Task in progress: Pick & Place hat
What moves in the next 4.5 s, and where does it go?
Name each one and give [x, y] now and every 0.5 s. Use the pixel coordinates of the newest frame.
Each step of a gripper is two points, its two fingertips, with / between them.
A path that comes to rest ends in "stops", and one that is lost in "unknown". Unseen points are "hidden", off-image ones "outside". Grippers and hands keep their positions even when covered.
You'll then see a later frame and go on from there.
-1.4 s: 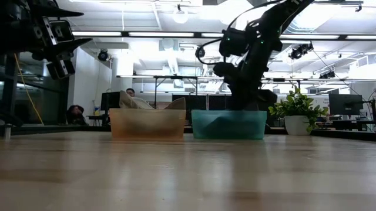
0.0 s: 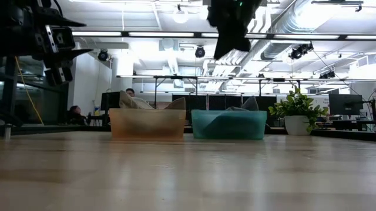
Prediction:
black fabric hat: [231, 25] [235, 16] [262, 30] [301, 36] [327, 39] [339, 39] [343, 41] stops
robot's left gripper: [89, 50]/[84, 30] [92, 56]/[89, 37] stops
robot's right gripper: [214, 58]/[214, 58] [212, 38]/[212, 38] [228, 54]/[228, 54] [264, 52]/[264, 52] [290, 48]/[290, 48] [300, 43]/[300, 43] [305, 43]/[305, 43] [301, 46]/[301, 46] stops

